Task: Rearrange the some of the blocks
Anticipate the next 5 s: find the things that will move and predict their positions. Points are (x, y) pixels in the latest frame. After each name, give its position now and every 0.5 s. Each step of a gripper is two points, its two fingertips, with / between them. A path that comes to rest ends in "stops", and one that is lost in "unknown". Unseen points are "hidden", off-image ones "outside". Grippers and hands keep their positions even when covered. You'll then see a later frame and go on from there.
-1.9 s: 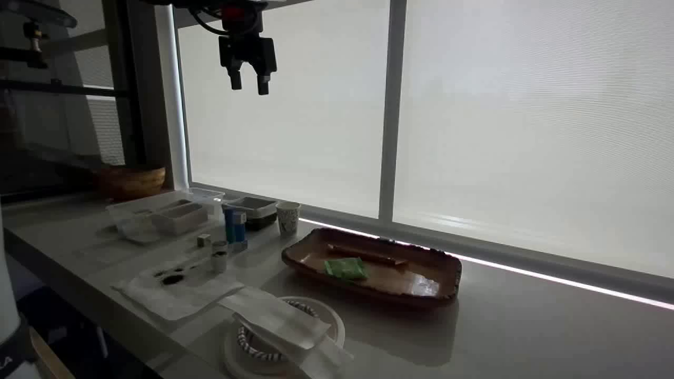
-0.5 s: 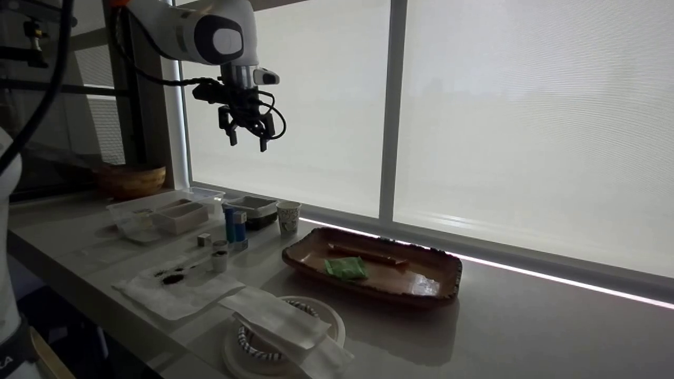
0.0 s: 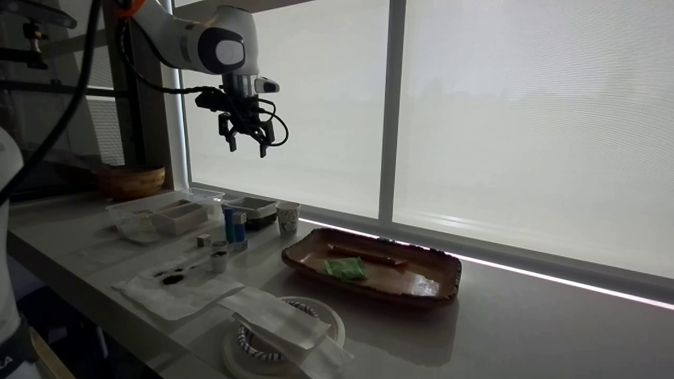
gripper: (263, 156)/(235, 151) (275, 149)/(247, 148) (256, 149)/(229, 150) (237, 168)/(211, 166) (237, 170)/(212, 168) (227, 181)/(199, 179) (232, 192)/(204, 192) (241, 198)/(214, 199) (250, 204)/(224, 205) (254, 209)/(228, 211) (252, 214)/(237, 216)

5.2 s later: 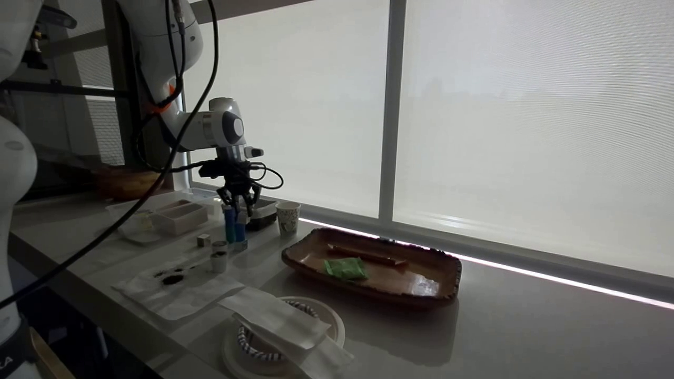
light wooden cube: (241, 216) (248, 215) (265, 223) (263, 236) (260, 248) stops
blue cylinder block: (239, 232) (239, 232) (239, 232) (238, 232) (237, 232) (235, 236) (233, 242) (231, 247) stops
gripper: (250, 215)/(240, 216) (254, 213)/(244, 213) (273, 220)/(263, 221) (269, 241)/(260, 241) (268, 243)/(252, 243) (278, 237)/(254, 237) (279, 231)/(256, 231) (259, 231)/(235, 227) (254, 237)/(230, 234) (249, 243)/(229, 240) (244, 244)/(236, 242)

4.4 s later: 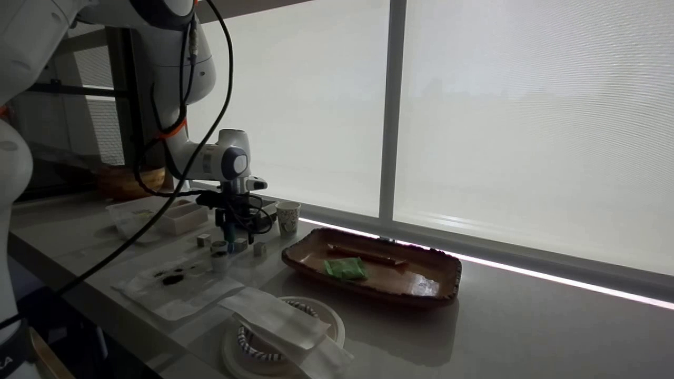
light wooden cube: (240, 244) (241, 244) (241, 243) (248, 240) (255, 236) (261, 235) (258, 238) stops
gripper: (251, 242)/(228, 238) (244, 244)/(235, 243) (247, 241)/(238, 239) (261, 222)/(252, 221) (269, 227)/(260, 226) (266, 234)/(257, 234) (264, 237)/(254, 237) stops

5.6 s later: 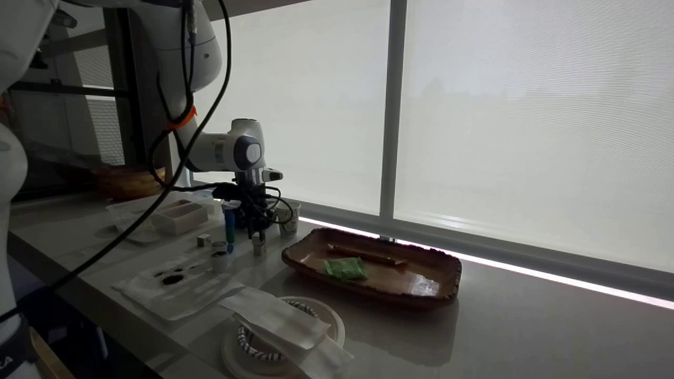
blue cylinder block: (229, 216) (229, 216) (229, 216) (229, 216) (229, 216) (229, 216) (229, 216) (230, 215) (239, 212) (258, 204) (264, 215)
gripper: (262, 239)/(253, 238) (265, 239)/(249, 237) (268, 226)/(244, 223) (250, 214)/(225, 211) (234, 205)/(209, 202) (234, 205)/(208, 203) (235, 208)/(212, 205) (235, 210)/(226, 210) (243, 206)/(234, 206) (265, 196)/(256, 196) (269, 207)/(260, 207)

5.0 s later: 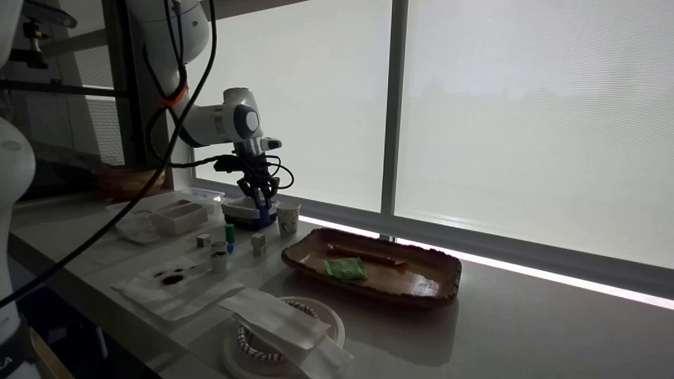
blue cylinder block: (264, 215) (259, 219) (255, 222) (253, 224) stops
gripper: (269, 207)/(260, 207) (265, 212)/(256, 212) (260, 216)/(252, 215) (259, 218)/(251, 217) (260, 217)/(252, 216) (260, 218)/(252, 217) (260, 220)/(252, 218) (260, 219)/(252, 218) (262, 219)/(254, 218) (262, 221)/(254, 219) (267, 218)/(249, 215)

